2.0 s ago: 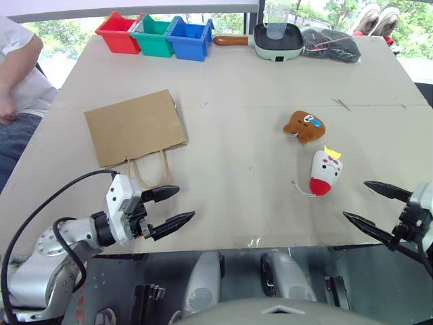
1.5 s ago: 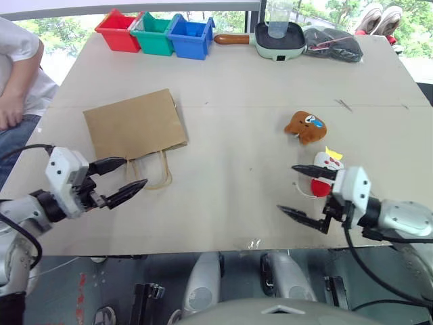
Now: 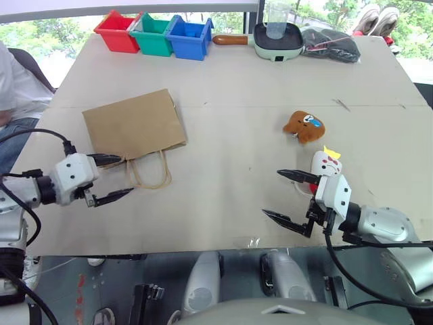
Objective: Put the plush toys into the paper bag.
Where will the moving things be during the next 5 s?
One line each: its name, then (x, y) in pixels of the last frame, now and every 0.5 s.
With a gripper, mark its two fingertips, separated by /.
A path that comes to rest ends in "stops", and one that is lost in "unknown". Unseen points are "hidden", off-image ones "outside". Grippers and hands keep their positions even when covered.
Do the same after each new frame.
brown paper bag: (136, 128) (161, 139) (187, 148) (192, 141) (195, 122) (194, 128) (198, 132) (209, 146) (210, 145) (213, 146) (219, 147)
white and red plush toy: (325, 172) (324, 172) (322, 171) (321, 170) (319, 169) (321, 170) (321, 171) (300, 149) (262, 81) (323, 110) (286, 44)
brown bear plush toy: (305, 127) (303, 126) (301, 126) stops
left gripper: (123, 158)/(134, 188) (166, 147)/(172, 159) (210, 133)/(211, 136) (206, 110)/(208, 113) (173, 74)/(175, 77) (187, 88)/(189, 91) (202, 97)/(204, 100) (215, 110)/(217, 113) (214, 113)/(216, 116) (209, 106)/(211, 108) (218, 104)/(220, 107)
right gripper: (277, 172)/(262, 210) (260, 159)/(247, 185) (224, 148)/(219, 158) (191, 153)/(189, 160) (202, 142)/(197, 153) (266, 148)/(252, 164) (319, 157)/(308, 177) (302, 144)/(298, 154) (270, 77)/(260, 86) (324, 107)/(320, 116) (289, 41)/(282, 50)

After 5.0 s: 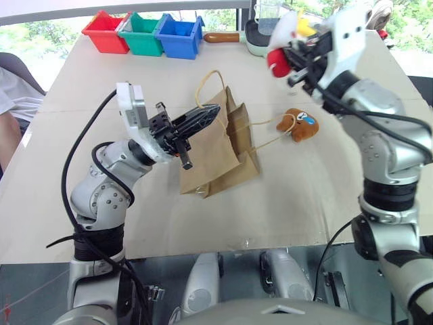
brown paper bag: (219, 147) (209, 144) (192, 185) (205, 159) (227, 132) (205, 138) (206, 148) (206, 147) (206, 146) (229, 135) (228, 135)
white and red plush toy: (286, 44) (228, 136) hidden hidden (226, 122) (202, 136) (204, 140) (208, 137) hidden (220, 136) hidden
brown bear plush toy: (298, 125) (299, 125) (301, 125) (303, 125) (301, 125) (303, 126) (273, 97) (231, 96) hidden (234, 134) (235, 136)
left gripper: (218, 104)/(220, 107) (209, 104)/(211, 107) (206, 116)/(208, 118) (214, 80)/(217, 83) (198, 120)/(200, 123) (176, 100)/(179, 102) (186, 99)/(189, 101) (189, 95)/(191, 98) (180, 97)/(183, 99) (164, 96)/(167, 99) (185, 101)/(187, 104)
right gripper: (289, 41)/(282, 50) (224, 133)/(220, 142) (210, 145)/(218, 173) (242, 118)/(242, 145) (317, 79)/(298, 101) (301, 118)/(297, 131) (274, 97)/(269, 102) (222, 113)/(218, 121) (219, 135)/(218, 150) (248, 128)/(252, 147) (272, 79)/(257, 99)

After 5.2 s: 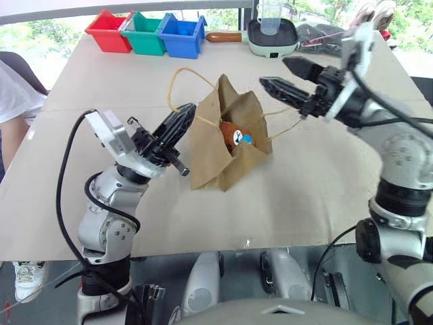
brown paper bag: (227, 135) (227, 135) (228, 126) (240, 129) (245, 129) (242, 126) (236, 123) (229, 117) (240, 127) (252, 136) (262, 144)
white and red plush toy: hidden (219, 136) (234, 126) (249, 131) (253, 132) (252, 130) (244, 124) (233, 116) hidden hidden hidden
brown bear plush toy: (235, 137) (234, 137) (236, 129) (244, 136) (247, 137) (244, 134) (237, 126) (226, 114) (238, 123) (250, 131) (260, 137)
left gripper: (193, 103)/(196, 106) (190, 97)/(192, 100) (183, 76)/(186, 79) (203, 84)/(208, 91) (193, 100)/(204, 114) (192, 119)/(206, 139) (201, 127)/(219, 147) (202, 122)/(227, 142) (210, 126)/(226, 142) (217, 130)/(226, 142) (221, 128)/(224, 146)
right gripper: (282, 60)/(259, 80) (289, 111)/(269, 121) (257, 66)/(249, 71) (271, 77)/(256, 92) (278, 88)/(261, 115) (273, 133)/(265, 152) (255, 155)/(252, 162) (228, 142)/(227, 147) (267, 144)/(257, 157) (306, 145)/(288, 168) (336, 149)/(312, 179)

